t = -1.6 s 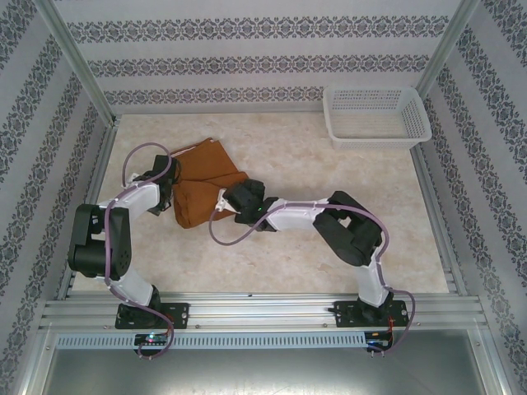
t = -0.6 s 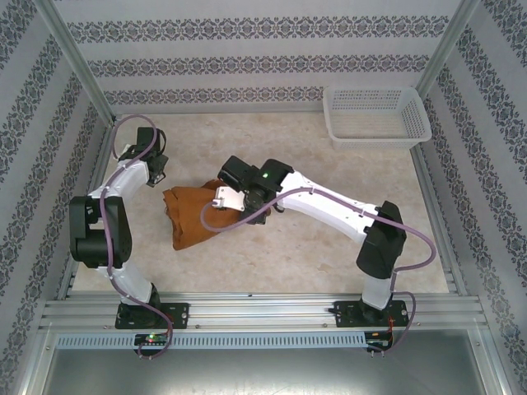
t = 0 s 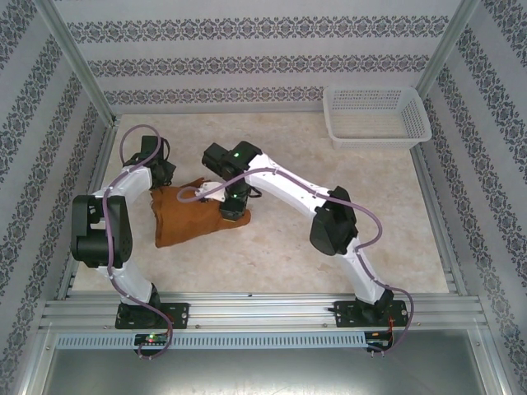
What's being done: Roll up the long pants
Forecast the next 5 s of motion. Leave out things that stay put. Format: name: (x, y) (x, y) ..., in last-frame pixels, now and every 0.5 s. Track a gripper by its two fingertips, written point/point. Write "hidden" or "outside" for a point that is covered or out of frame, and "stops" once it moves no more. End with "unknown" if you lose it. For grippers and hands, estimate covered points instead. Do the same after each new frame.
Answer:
brown long pants: (194, 213) (190, 206) (187, 200) (186, 197) (187, 197) (189, 197) (192, 197) (195, 198) (199, 198) (201, 193) (203, 189)
robot's left gripper: (164, 178)/(165, 178) (141, 151)/(146, 142) (153, 174)/(153, 174) (167, 197)/(183, 171) (171, 216)/(185, 187) (157, 221)/(170, 193) (139, 211)/(150, 182) (158, 214)/(166, 185) (173, 217)/(179, 187) (184, 204)/(194, 185) (179, 193)/(179, 193)
robot's right gripper: (232, 217)/(232, 214) (221, 215)/(222, 213) (220, 211)/(221, 209) (219, 211)/(220, 209) (219, 212)/(220, 211) (218, 215)/(219, 213) (219, 218)/(220, 216) (220, 221)/(221, 219) (224, 220)/(225, 218) (221, 218)/(222, 216) (230, 224)/(238, 206)

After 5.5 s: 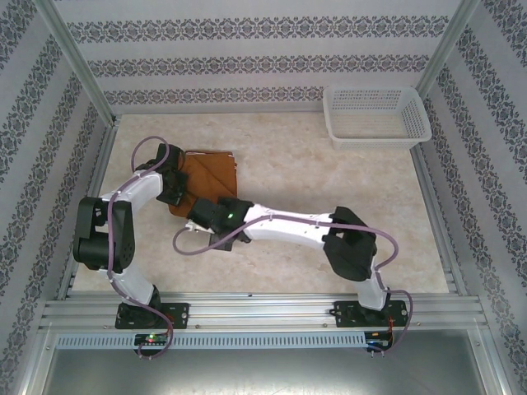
brown long pants: (205, 184) (204, 190) (203, 195) (200, 197) (197, 195) (194, 178) (197, 176) (200, 175) (206, 170) (216, 164) (221, 161)
robot's left gripper: (180, 193)/(180, 192) (183, 190)/(183, 190) (172, 156)/(186, 131) (178, 152)/(188, 132) (188, 150)/(188, 149) (174, 131)/(174, 131) (178, 177)/(198, 156) (171, 189)/(194, 171) (182, 180)/(204, 163) (195, 174)/(216, 158) (210, 166)/(212, 165)
robot's right gripper: (222, 236)/(228, 206) (225, 205)/(227, 195) (234, 208)/(235, 203) (227, 212)/(229, 208) (221, 209)/(223, 206) (214, 194)/(216, 193) (210, 192)/(212, 192) (210, 192)/(213, 191) (214, 188)/(217, 187) (221, 182)/(224, 182) (225, 184)/(227, 184)

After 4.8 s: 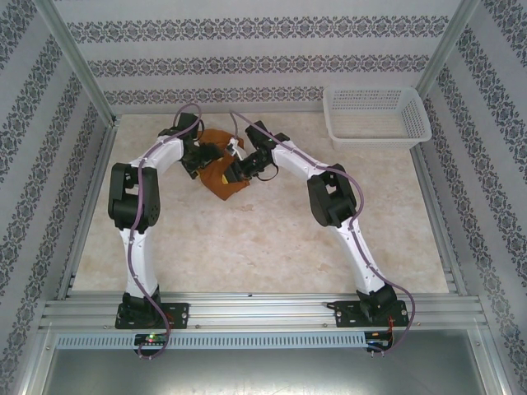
brown long pants: (221, 162) (218, 163) (207, 175) (213, 190) (214, 201) (211, 206) (208, 211) (202, 211) (205, 188) (239, 134) (292, 92)
robot's left gripper: (201, 173)/(217, 161) (206, 167)/(209, 165) (186, 184)/(189, 182) (198, 201)/(201, 199) (203, 208)/(206, 206) (202, 209)/(205, 207) (196, 211)/(199, 209) (189, 211)/(192, 210) (169, 149)/(195, 136) (155, 136)/(182, 121) (156, 140)/(183, 126)
robot's right gripper: (224, 183)/(227, 183) (224, 184)/(236, 179) (247, 138)/(256, 138) (231, 153)/(243, 159) (222, 169)/(231, 177) (219, 186)/(228, 195) (206, 192)/(217, 199) (205, 204)/(207, 204) (217, 182)/(218, 183) (247, 111)/(247, 113) (286, 71)/(286, 72)

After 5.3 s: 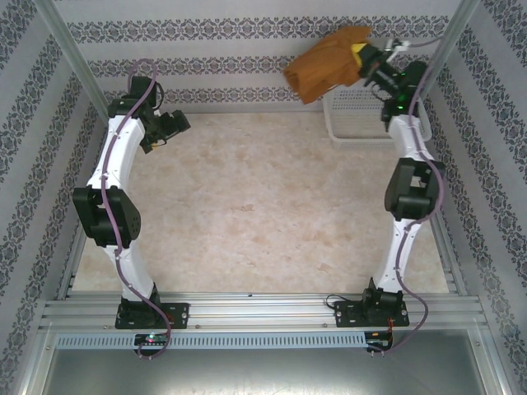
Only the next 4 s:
brown long pants: (327, 64) (350, 94) (364, 108) stops
robot's left gripper: (157, 144)/(183, 130) (162, 150)/(187, 136) (164, 151)/(188, 137) (168, 153)/(191, 139) (169, 154)/(192, 140) (168, 156)/(191, 141) (149, 198)/(177, 189) (144, 194)/(172, 188) (153, 189)/(181, 187)
robot's right gripper: (352, 48)/(351, 49) (387, 71)/(387, 73) (387, 91)/(387, 92) (387, 97)/(387, 99) (388, 97)/(395, 115) (417, 103)/(441, 124) (366, 192)/(394, 200) (339, 181)/(367, 181) (342, 184)/(370, 185)

